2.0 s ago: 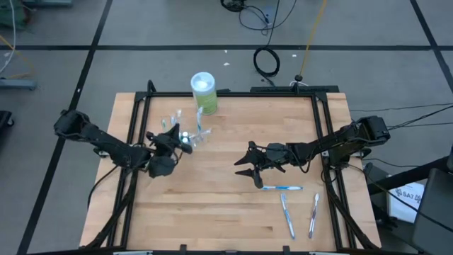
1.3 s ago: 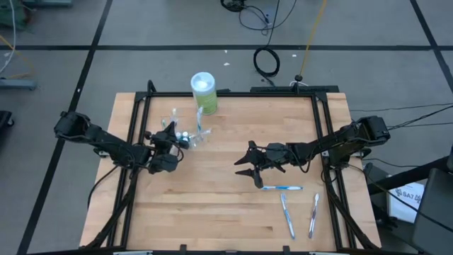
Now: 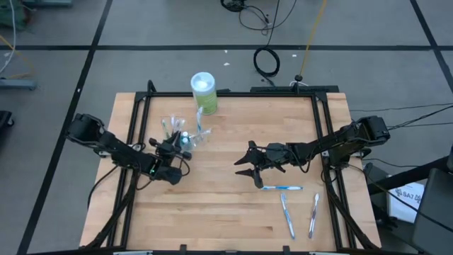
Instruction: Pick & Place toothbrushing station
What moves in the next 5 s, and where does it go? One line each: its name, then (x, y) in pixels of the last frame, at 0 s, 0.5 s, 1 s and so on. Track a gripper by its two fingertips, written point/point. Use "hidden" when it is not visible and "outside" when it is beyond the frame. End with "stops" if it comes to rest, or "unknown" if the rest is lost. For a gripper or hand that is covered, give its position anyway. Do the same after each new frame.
robot's left gripper: (179, 131)/(181, 132) (184, 125)/(191, 130) (191, 115)/(196, 119) (188, 117)/(193, 121) (187, 113)/(192, 118) (189, 120)/(196, 128) (191, 120)/(196, 125) (193, 122)/(194, 123) (184, 116)/(185, 118) (177, 117)/(177, 117) (178, 127)/(178, 128)

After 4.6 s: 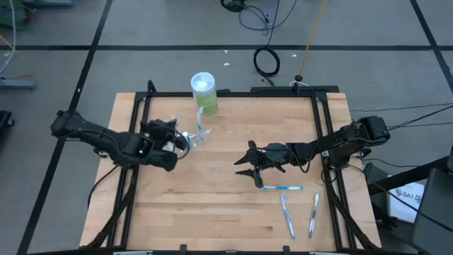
blue and white toothbrush: (282, 188) (282, 188) (282, 188) (282, 188) (282, 188) (282, 188) (282, 188) (282, 188) (281, 188) (280, 187) (254, 175)
robot's left gripper: (177, 119)/(177, 120) (178, 129)/(179, 129) (176, 131)/(179, 132) (170, 131)/(177, 135) (164, 129)/(172, 133) (173, 139)/(179, 145) (179, 147)/(184, 153) (180, 148)/(185, 154) (180, 148)/(186, 154) (177, 144)/(182, 151) (177, 146)/(182, 153)
robot's right gripper: (235, 173)/(234, 165) (235, 173)/(234, 165) (235, 173)/(234, 165) (235, 173)/(234, 165) (235, 173)/(234, 165) (236, 178)/(235, 170) (254, 190)/(253, 182) (267, 189)/(267, 181) (270, 189)/(269, 182) (269, 184)/(269, 184) (243, 175)/(243, 175)

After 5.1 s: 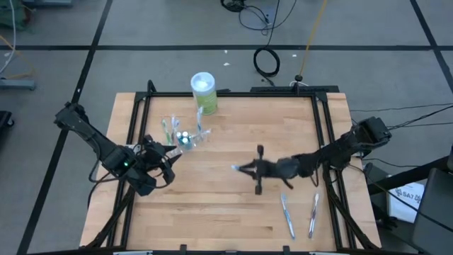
blue and white toothbrush: (248, 172) (242, 159) (242, 161) (243, 163) (243, 163) (242, 164) (242, 164) (242, 163) (235, 159) (225, 153) (212, 147)
robot's left gripper: (178, 147)/(182, 154) (184, 147)/(189, 155) (216, 172)/(216, 182) (239, 168)/(237, 177) (239, 157)/(240, 166) (241, 155)/(241, 165) (242, 156)/(242, 165) (245, 153)/(246, 162) (245, 158)/(245, 161) (239, 158)/(240, 160) (220, 148)/(221, 150)
robot's right gripper: (238, 169)/(238, 169) (233, 155)/(233, 154) (233, 157)/(233, 156) (235, 161)/(235, 160) (235, 161)/(235, 160) (235, 160)/(235, 159) (235, 160)/(235, 159) (235, 160)/(235, 159) (235, 160)/(235, 160) (234, 162)/(233, 159) (233, 161)/(233, 154)

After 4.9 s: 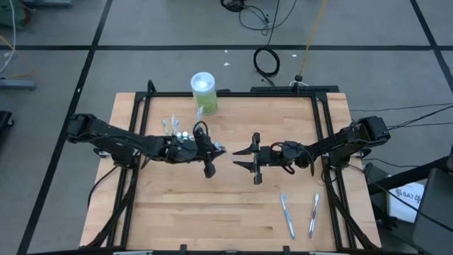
blue and white toothbrush: (217, 149) hidden hidden hidden hidden hidden hidden (199, 128) stops
robot's left gripper: (225, 149)/(226, 151) (203, 142)/(204, 144) (189, 129)/(191, 130) (196, 124)/(198, 125) (196, 127)/(198, 128) (193, 126)/(196, 128) (191, 127)/(198, 131) (191, 130)/(195, 135) (194, 150)/(196, 155) (193, 154)/(196, 160) (193, 154)/(196, 160)
robot's right gripper: (233, 161)/(233, 154) (233, 162)/(233, 154) (233, 162)/(233, 154) (233, 162)/(233, 154) (233, 162)/(233, 154) (233, 162)/(233, 154) (233, 162)/(233, 154) (233, 163)/(233, 155) (229, 173)/(229, 163) (257, 200)/(259, 192) (283, 203)/(289, 198)

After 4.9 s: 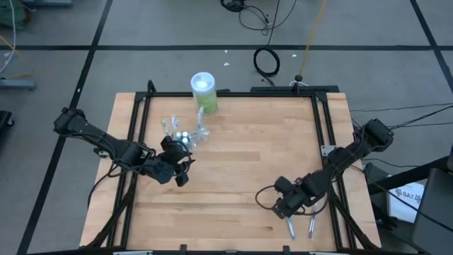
light blue toothbrush: (287, 216) (287, 216) (287, 217) (285, 219) (284, 220) (284, 220) (282, 216) (280, 211) (268, 199) (250, 182) (234, 168)
robot's left gripper: (193, 154)/(196, 160) (193, 154)/(196, 160) (193, 154)/(196, 160) (193, 154)/(196, 160) (193, 154)/(196, 160) (193, 154)/(196, 160) (193, 154)/(196, 160) (193, 154)/(196, 160) (197, 154)/(199, 160) (206, 159)/(208, 166) (214, 161)/(215, 168)
robot's right gripper: (280, 203)/(285, 197) (283, 205)/(289, 201) (282, 204)/(287, 200) (277, 209)/(280, 206) (276, 210)/(276, 210) (275, 212)/(276, 208) (271, 206)/(273, 201) (270, 202)/(271, 198) (262, 194)/(262, 194) (236, 171)/(236, 171) (228, 164)/(228, 164)

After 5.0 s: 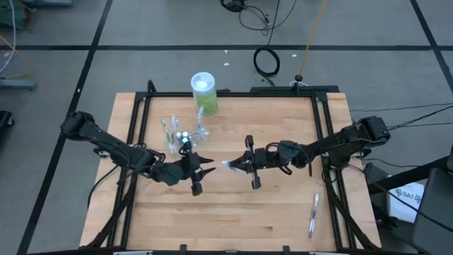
light blue toothbrush: (234, 168) (234, 168) (234, 168) (234, 167) (233, 166) (232, 165) (223, 150) (205, 139) (186, 130) (177, 126) (175, 125)
robot's left gripper: (214, 161)/(215, 168) (225, 165)/(226, 173) (228, 160)/(229, 167) (230, 159)/(231, 166) (230, 159)/(231, 166) (231, 163)/(231, 164) (226, 149)/(226, 150) (204, 129)/(204, 130) (185, 121)/(185, 121) (180, 119)/(180, 120) (178, 121)/(178, 121)
robot's right gripper: (228, 164)/(228, 164) (227, 164)/(227, 164) (227, 164)/(227, 164) (227, 164)/(227, 164) (227, 162)/(227, 162) (227, 162)/(227, 161) (226, 151)/(227, 144) (238, 143)/(240, 134) (250, 133)/(253, 126) stops

